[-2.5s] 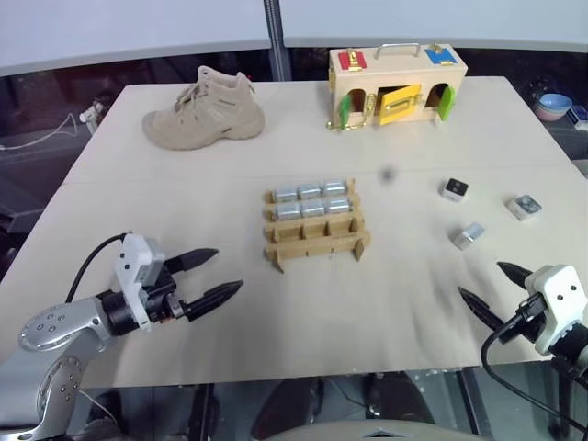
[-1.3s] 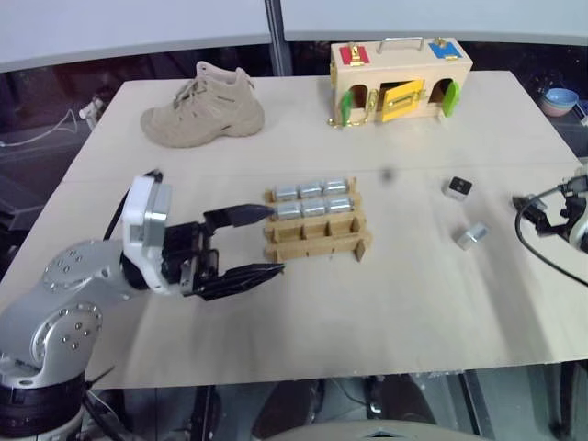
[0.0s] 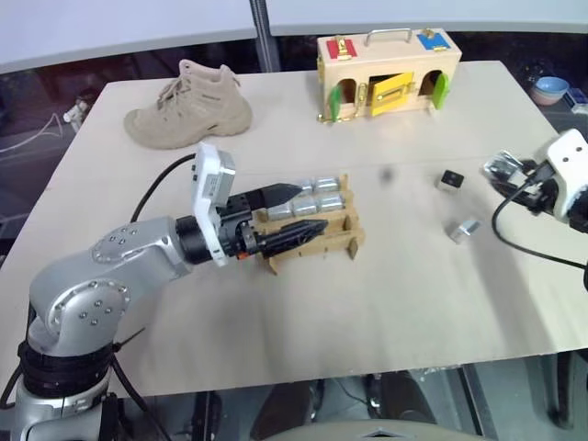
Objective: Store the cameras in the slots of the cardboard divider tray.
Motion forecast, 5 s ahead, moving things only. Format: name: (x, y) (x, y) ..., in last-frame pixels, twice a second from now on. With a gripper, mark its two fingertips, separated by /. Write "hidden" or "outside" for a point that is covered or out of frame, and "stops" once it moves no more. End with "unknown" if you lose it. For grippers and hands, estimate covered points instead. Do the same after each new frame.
small silver cube camera: (503, 168) (417, 179) (355, 191) (308, 187) (288, 199) (281, 219) (284, 227) (283, 230) (282, 231) stops
left gripper: (302, 189)/(328, 222) (321, 185)/(338, 203) (343, 184)/(350, 195) (314, 178)/(318, 187) (296, 191)/(299, 200) (287, 215)/(291, 227) (292, 217)/(293, 237) (291, 189)/(298, 225) (297, 200)/(309, 242) (299, 210)/(315, 253) (297, 220)/(311, 266)
right gripper: (489, 179)/(508, 160) (408, 193)/(423, 162) (352, 207)/(359, 170) (364, 219)/(386, 171) (400, 239)/(426, 185) (406, 243)/(436, 190) (407, 248)/(437, 198) (428, 223)/(468, 189) (445, 220)/(484, 202) (449, 224)/(479, 215) (448, 227)/(474, 221)

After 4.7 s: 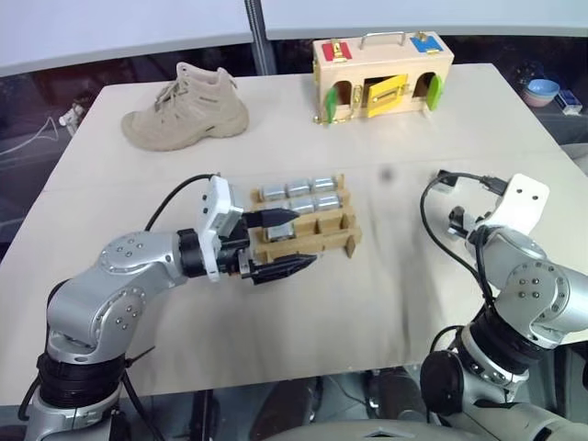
small silver cube camera: (462, 227) (459, 225) (456, 223) (396, 218) (323, 214) (304, 221) (305, 225) (305, 230) (300, 231) stops
silver cube camera with black face: (445, 182) (442, 181) (438, 180) (439, 180) (440, 181) hidden hidden hidden (440, 178) (434, 179) (432, 179)
left gripper: (300, 214)/(318, 257) (296, 222)/(311, 269) (294, 227)/(310, 276) (262, 241)/(280, 289) (224, 257)/(243, 304) (217, 258)/(239, 304) (221, 254)/(244, 300) (225, 250)/(249, 297) (249, 224)/(274, 269) (247, 220)/(271, 262) (241, 217)/(265, 260)
right gripper: (451, 226)/(478, 220) (447, 226)/(473, 221) (445, 223)/(469, 219) (388, 222)/(402, 211) (319, 224)/(320, 205) (304, 219)/(307, 194) (307, 204)/(316, 169) (311, 189)/(325, 143) (428, 176)/(459, 172) (420, 179)/(447, 175) (421, 182)/(444, 175)

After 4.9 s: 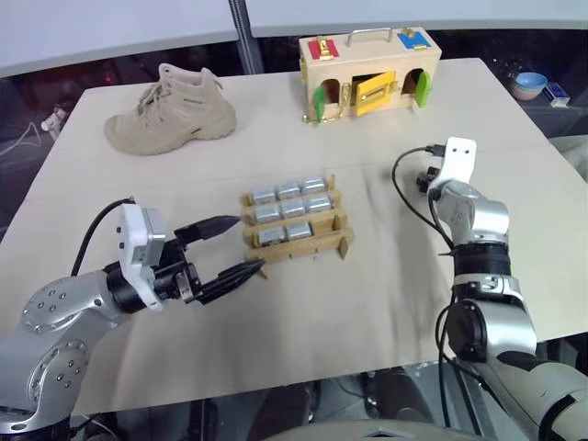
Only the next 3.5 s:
silver cube camera with black face: (432, 180) (397, 198) (356, 212) (341, 212) (337, 211) (333, 209) (334, 217) (331, 223)
left gripper: (241, 218)/(265, 261) (278, 203)/(300, 231) (328, 199)/(341, 212) (343, 201)/(350, 212) (341, 199)/(348, 213) (338, 198)/(345, 213) (344, 192)/(351, 215) (346, 155)/(356, 189)
right gripper: (420, 183)/(444, 175) (386, 207)/(401, 184) (345, 228)/(351, 191) (351, 232)/(356, 190) (382, 235)/(388, 189) (413, 238)/(420, 187) (412, 241)/(421, 190) (410, 243)/(426, 195)

